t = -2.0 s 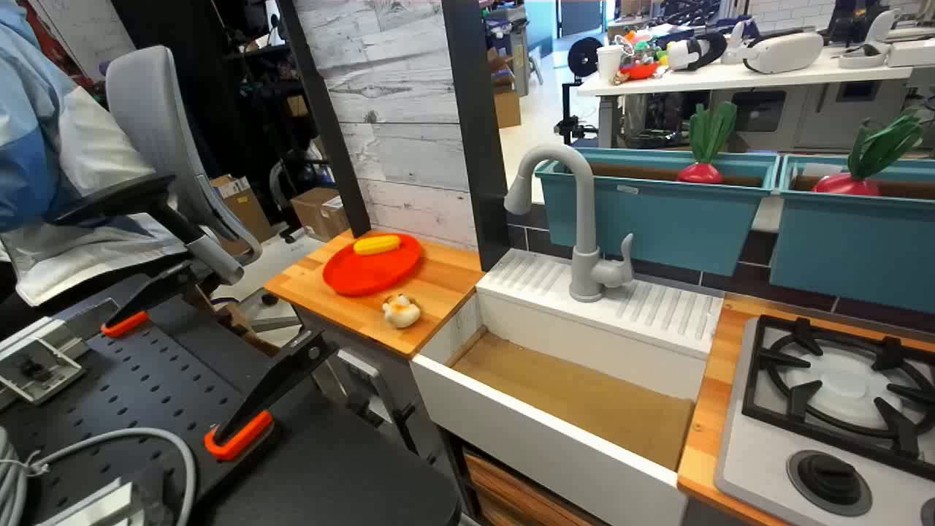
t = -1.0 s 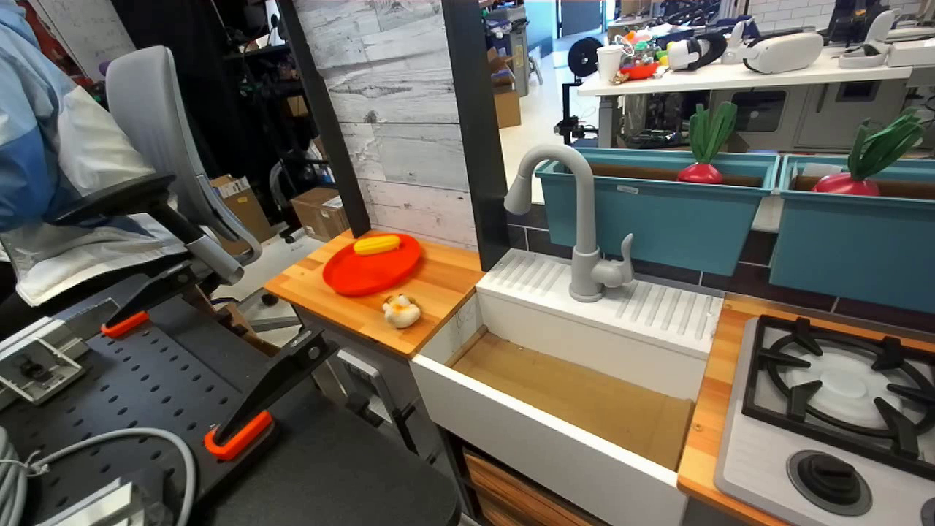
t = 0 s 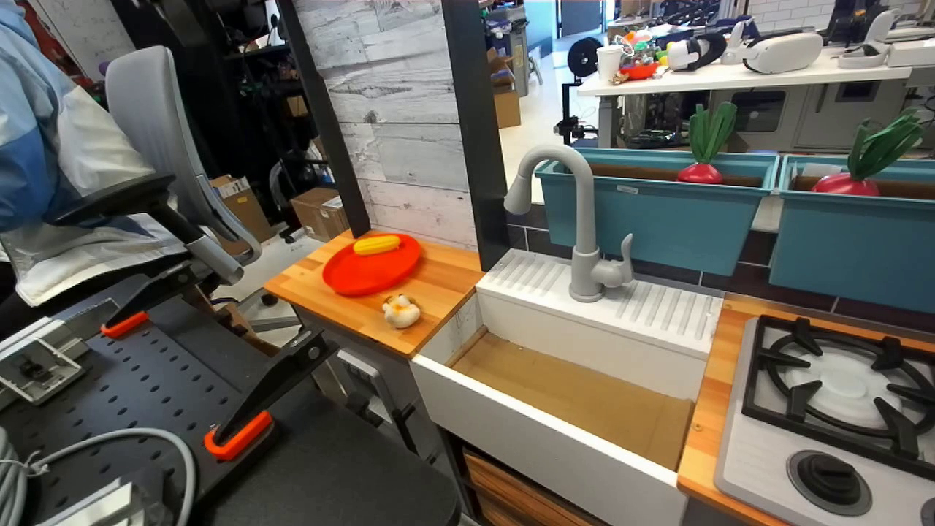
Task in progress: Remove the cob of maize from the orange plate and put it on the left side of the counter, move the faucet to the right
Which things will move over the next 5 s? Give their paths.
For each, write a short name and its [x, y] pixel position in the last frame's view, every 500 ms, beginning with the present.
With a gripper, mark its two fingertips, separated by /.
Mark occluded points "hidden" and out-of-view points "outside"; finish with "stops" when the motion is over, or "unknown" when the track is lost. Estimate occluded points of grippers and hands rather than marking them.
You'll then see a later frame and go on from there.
gripper: [229, 8]/[202, 44] [301, 131]/[271, 132] [345, 187]/[311, 176] [362, 241]/[332, 225] [369, 252]/[348, 233] [380, 256]/[364, 235] [382, 257]/[370, 240] [384, 257]/[371, 240] [388, 263]/[376, 248] [387, 254]/[382, 248] [378, 238]/[372, 233]

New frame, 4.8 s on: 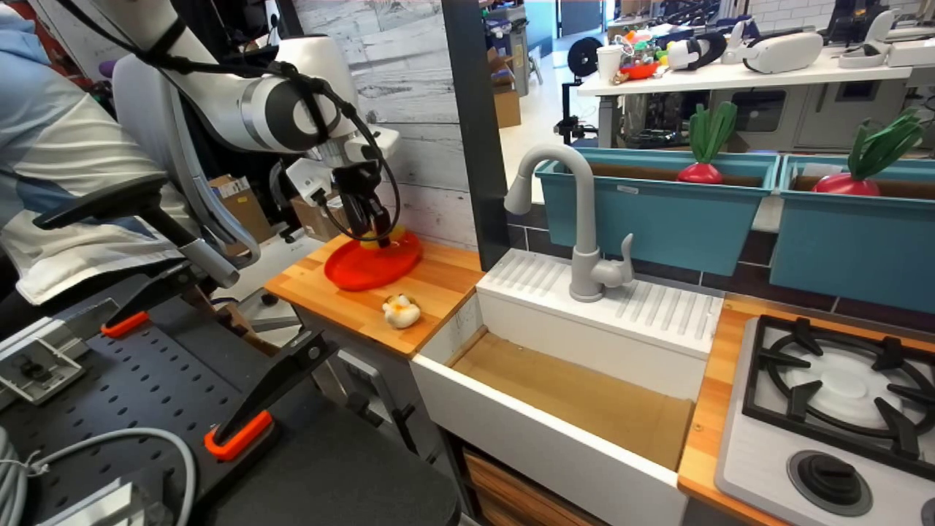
yellow corn cob: [381, 235] [345, 226] [315, 232] [306, 250] [307, 261] stops
gripper: [385, 246]/[379, 241] [356, 227]/[349, 223] [317, 239]/[307, 237] [311, 258]/[300, 257] [315, 271]/[304, 269] [325, 266]/[299, 263] [331, 260]/[298, 257] [332, 250]/[298, 248] [323, 233]/[287, 232] [334, 228]/[296, 226] [353, 247]/[311, 242]

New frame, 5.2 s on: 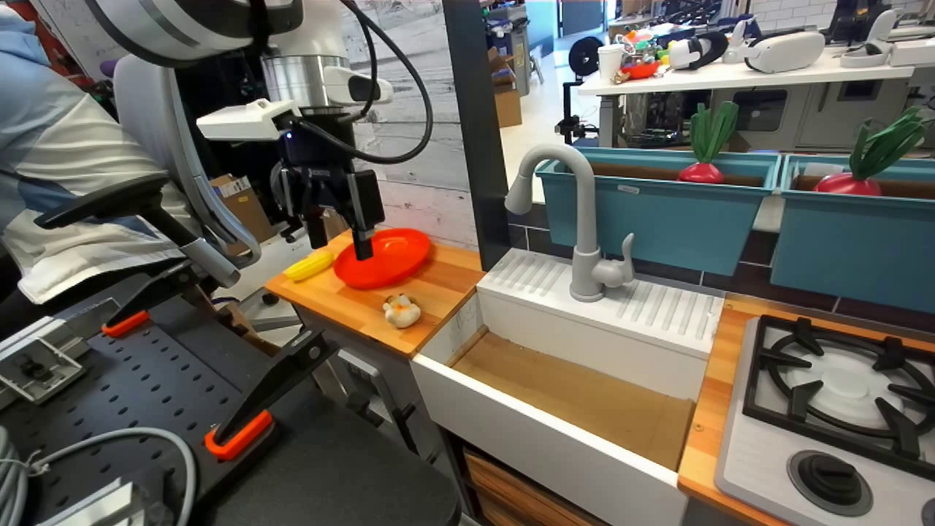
gripper: [363, 258]/[321, 248] [401, 276]/[367, 249] [421, 285]/[406, 243] [442, 261]/[442, 218] [468, 246]/[472, 202] [478, 216]/[480, 176] [497, 209]/[496, 170] [514, 211]/[513, 172] [517, 202]/[514, 165] [523, 200]/[520, 165] [527, 197]/[525, 181]

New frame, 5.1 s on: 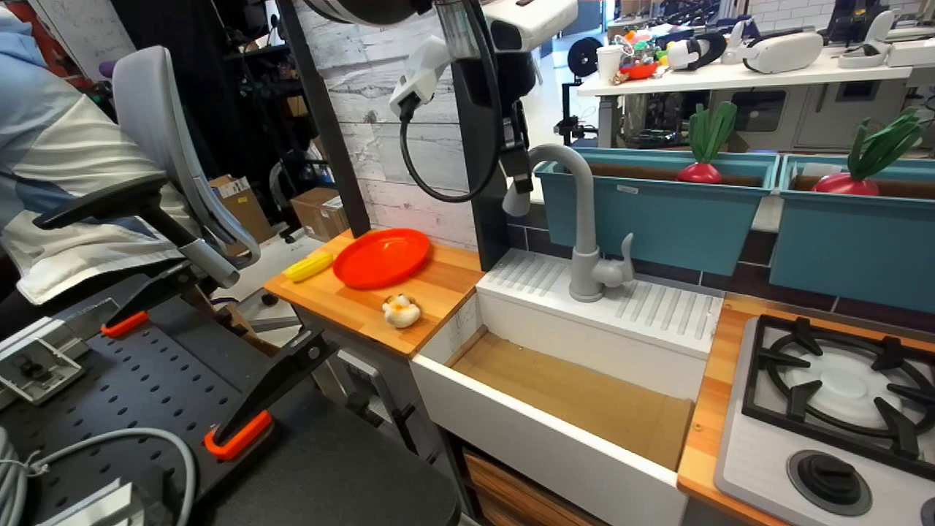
gripper: [526, 193]/[524, 181] [525, 199]/[523, 176] [524, 196]/[523, 184] [523, 198]/[520, 187] [521, 206]/[513, 195] [523, 217]/[513, 207] [534, 231]/[521, 220] [538, 278]/[502, 248] [531, 305]/[485, 270] [484, 252]/[438, 234] [436, 206]/[388, 202]

